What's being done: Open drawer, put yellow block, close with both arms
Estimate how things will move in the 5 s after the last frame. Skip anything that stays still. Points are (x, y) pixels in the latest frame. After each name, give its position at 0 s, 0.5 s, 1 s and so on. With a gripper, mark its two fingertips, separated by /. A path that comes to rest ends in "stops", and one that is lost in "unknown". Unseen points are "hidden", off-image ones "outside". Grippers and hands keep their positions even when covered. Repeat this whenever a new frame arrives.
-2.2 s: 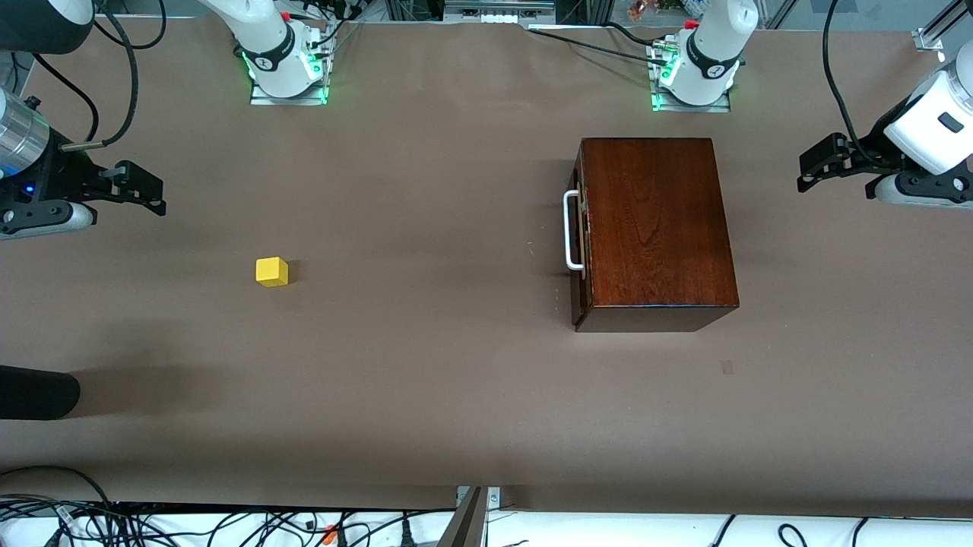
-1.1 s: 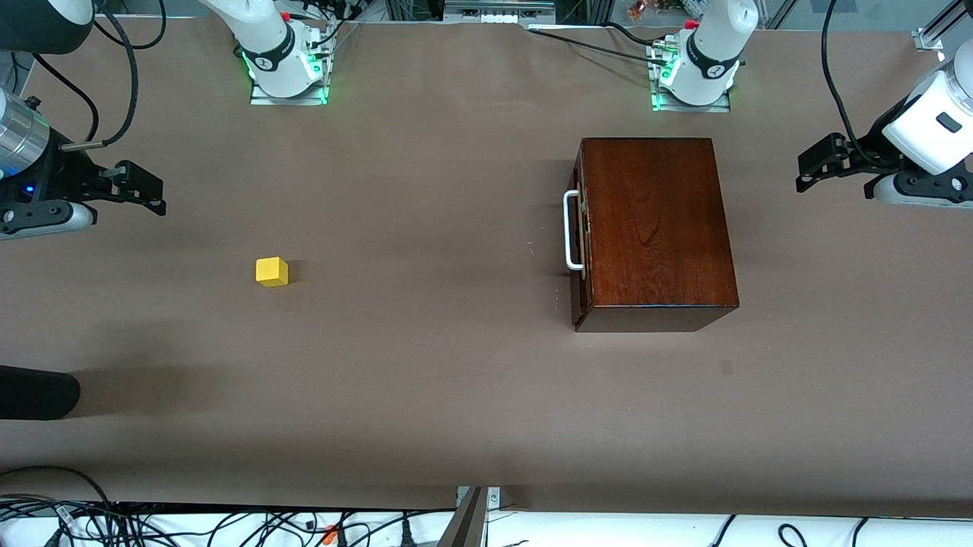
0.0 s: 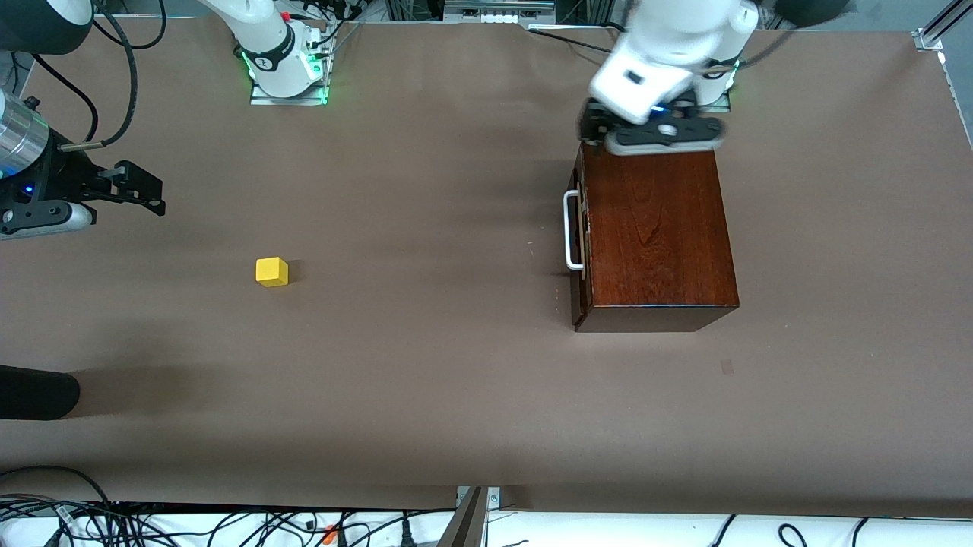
wooden drawer with white handle: (629, 234) (629, 234) (629, 234) (629, 234) (629, 234) (629, 234) (629, 234) (628, 234) (623, 234) (613, 234) (598, 233)
robot's left gripper: (596, 149)/(655, 146) (534, 157)/(588, 152) (521, 194)/(569, 190) (527, 216)/(572, 212) (529, 225)/(572, 222) (531, 230)/(573, 228) (529, 232)/(571, 230) (527, 234)/(569, 232) (522, 233)/(563, 231) (508, 228)/(550, 225) (497, 226)/(538, 223)
robot's right gripper: (97, 218)/(160, 210) (97, 218)/(160, 210) (94, 218)/(157, 210) (93, 218)/(156, 210) (96, 218)/(159, 210) (97, 218)/(160, 210) (96, 218)/(159, 210) (96, 218)/(159, 210) (95, 218)/(158, 210) (92, 217)/(154, 210) (87, 235)/(148, 231)

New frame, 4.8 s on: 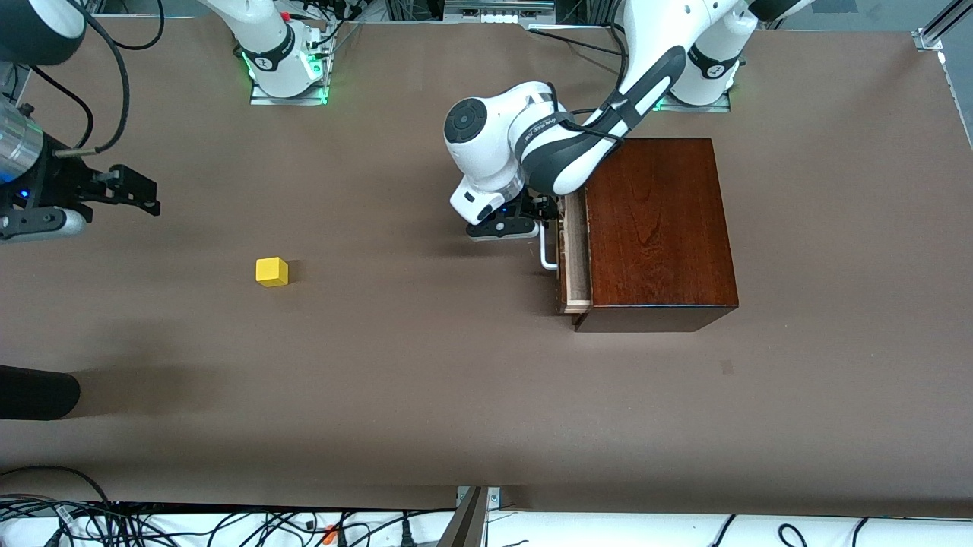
wooden drawer with white handle: (605, 234) (590, 233) (577, 232) (560, 232) (549, 232) stops
robot's left gripper: (502, 226)/(543, 223) (489, 226)/(530, 223) (472, 225)/(514, 223) (456, 224)/(498, 223) (449, 224)/(490, 222) (439, 226)/(481, 225) (483, 228)/(532, 223) (622, 224)/(678, 220) (713, 227)/(767, 224) (724, 226)/(779, 225) (782, 231)/(837, 235)
robot's right gripper: (94, 217)/(155, 211) (83, 231)/(143, 227) (94, 231)/(154, 226) (129, 242)/(185, 235) (182, 254)/(232, 245) (200, 263)/(247, 255) (211, 268)/(255, 262) (225, 269)/(267, 264) (235, 271)/(274, 266) (239, 274)/(278, 269) (247, 274)/(282, 270)

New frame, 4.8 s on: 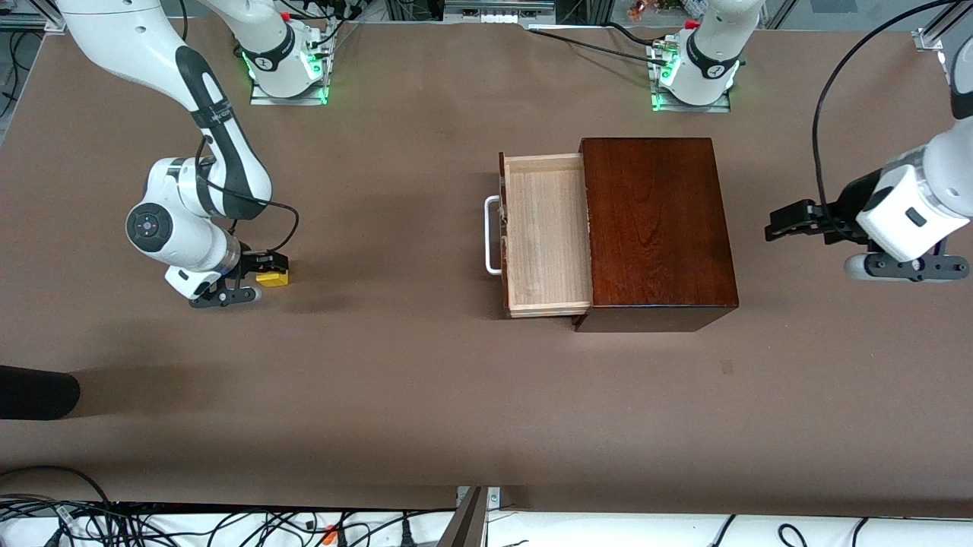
yellow block: (272, 272) (276, 271) (309, 261) (342, 252) (384, 240) (482, 213) (535, 189) (534, 214) (525, 231) stops
robot's left gripper: (766, 234)/(822, 236) (802, 210)/(862, 215) (789, 191)/(851, 196) (784, 196)/(846, 201) (779, 199)/(841, 205) (784, 199)/(846, 206) stops
robot's right gripper: (243, 274)/(280, 270) (255, 274)/(278, 271) (258, 278)/(281, 273) (285, 269)/(310, 259) (368, 249)/(392, 230) (470, 218)/(487, 195) (535, 194)/(544, 172) (533, 221)/(538, 199) (526, 240)/(528, 218) (523, 248)/(527, 213) (484, 249)/(502, 207)

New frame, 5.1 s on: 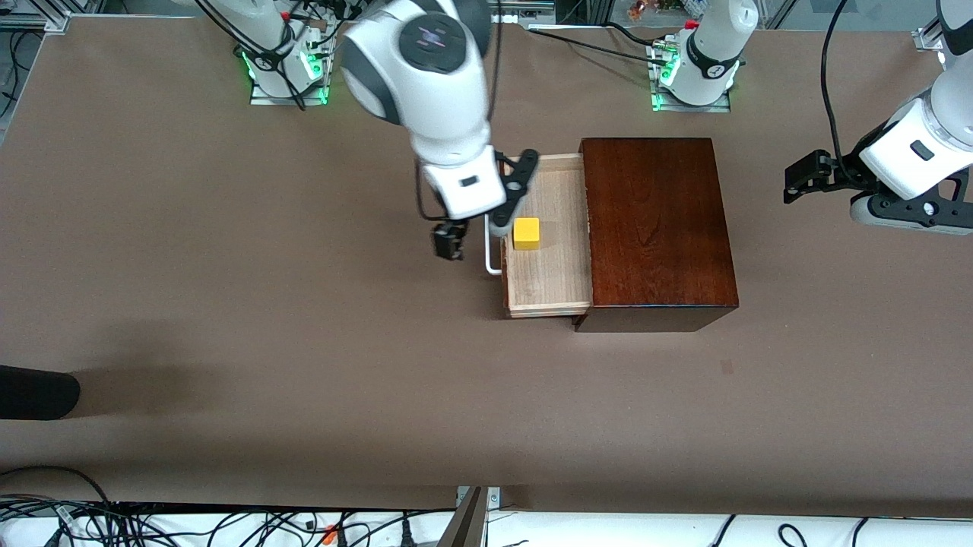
robot's left gripper: (787, 197)/(850, 205) (784, 196)/(846, 204) (686, 181)/(746, 202) (585, 133)/(637, 167) (480, 114)/(508, 156) (476, 160)/(480, 200) (486, 185)/(486, 223) (484, 198)/(483, 236) (493, 213)/(493, 251) (496, 214)/(496, 253) (504, 211)/(504, 250)
robot's right gripper: (453, 257)/(477, 213) (292, 256)/(341, 210) (149, 195)/(208, 160) (98, 167)/(161, 152) (99, 196)/(160, 186) (98, 196)/(160, 186) (100, 196)/(161, 187) (96, 197)/(158, 189) (86, 201)/(148, 194) stops

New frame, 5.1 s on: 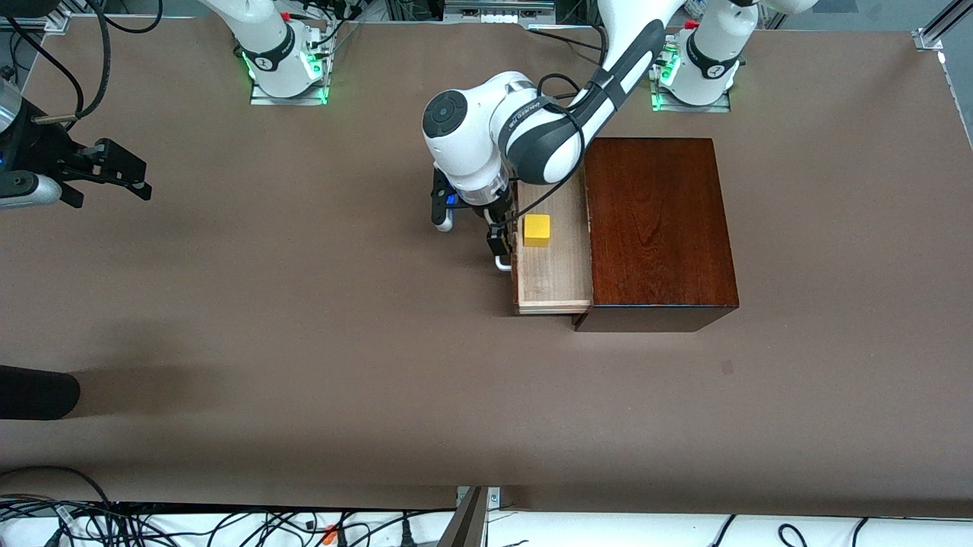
yellow block: (537, 229) (554, 231) (565, 231) (578, 229) hidden hidden hidden hidden hidden hidden hidden
wooden drawer with white handle: (561, 232) (579, 234) (590, 234) (606, 234) (622, 234) stops
robot's left gripper: (507, 211)/(508, 250) (525, 214)/(527, 254) (535, 215)/(539, 256) (556, 224)/(563, 264) (576, 234)/(586, 274) (560, 227)/(570, 268) (483, 186)/(505, 216) (509, 164)/(556, 181) (630, 172)/(694, 188) (729, 170)/(795, 184) (786, 183)/(851, 193)

